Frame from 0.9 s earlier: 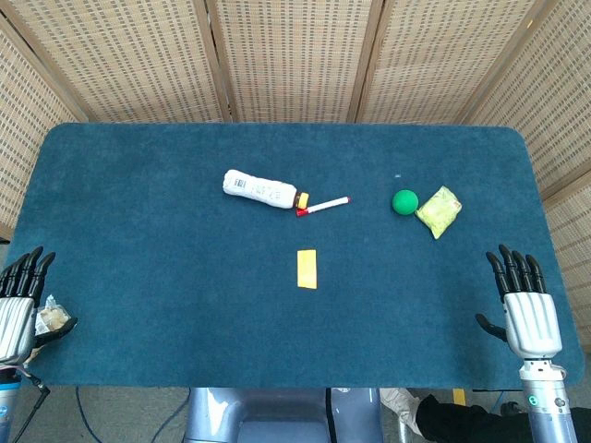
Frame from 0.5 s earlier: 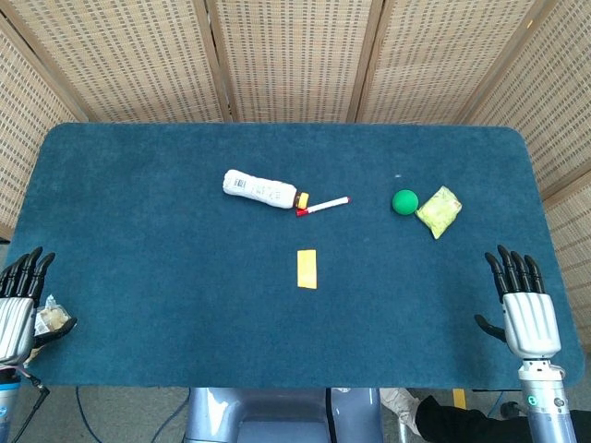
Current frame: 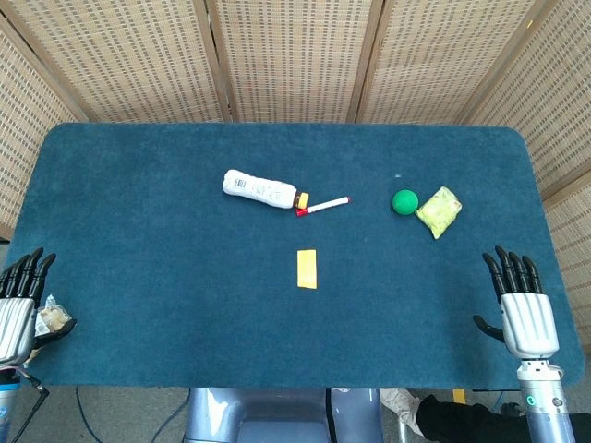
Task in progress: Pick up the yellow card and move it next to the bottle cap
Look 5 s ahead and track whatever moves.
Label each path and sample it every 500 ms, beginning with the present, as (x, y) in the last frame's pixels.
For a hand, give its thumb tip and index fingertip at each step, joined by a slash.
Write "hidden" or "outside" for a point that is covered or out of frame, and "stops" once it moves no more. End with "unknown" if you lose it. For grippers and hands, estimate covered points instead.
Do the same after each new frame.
left robot hand: (75, 320)/(54, 255) (71, 321)/(50, 256) (70, 320)/(49, 254) (67, 318)/(43, 251) (63, 316)/(38, 250) (64, 315)/(38, 248) (64, 315)/(40, 249) stops
right robot hand: (475, 317)/(484, 255) (469, 318)/(477, 256) (430, 301)/(430, 238) (356, 289)/(349, 228) (319, 291)/(312, 237) (310, 289)/(302, 240) (308, 287)/(300, 241) (305, 282)/(297, 240) (304, 281)/(296, 249) (306, 285)/(301, 268) (307, 285)/(305, 274)

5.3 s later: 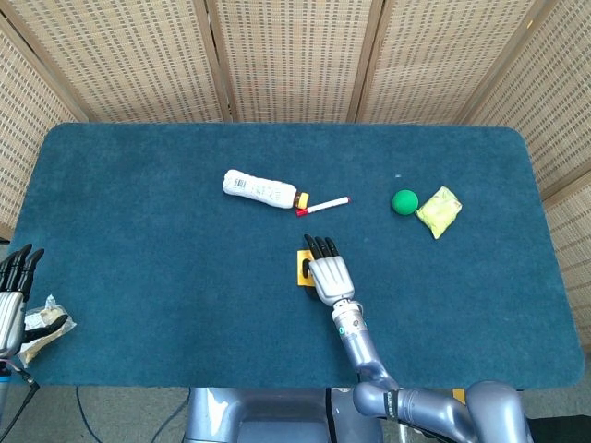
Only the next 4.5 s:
yellow card: (307, 268) (307, 267) (307, 265) (306, 264) (304, 260) (307, 248) (329, 238) (360, 253) (370, 288) (368, 316)
right robot hand: (307, 284)/(306, 276) (308, 282)/(308, 277) (308, 279)/(308, 276) (307, 277)/(305, 273) (302, 267)/(300, 264) (304, 250)/(302, 246) (326, 240)/(325, 235) (361, 255)/(361, 250) (378, 291)/(378, 286) (377, 317)/(378, 312)

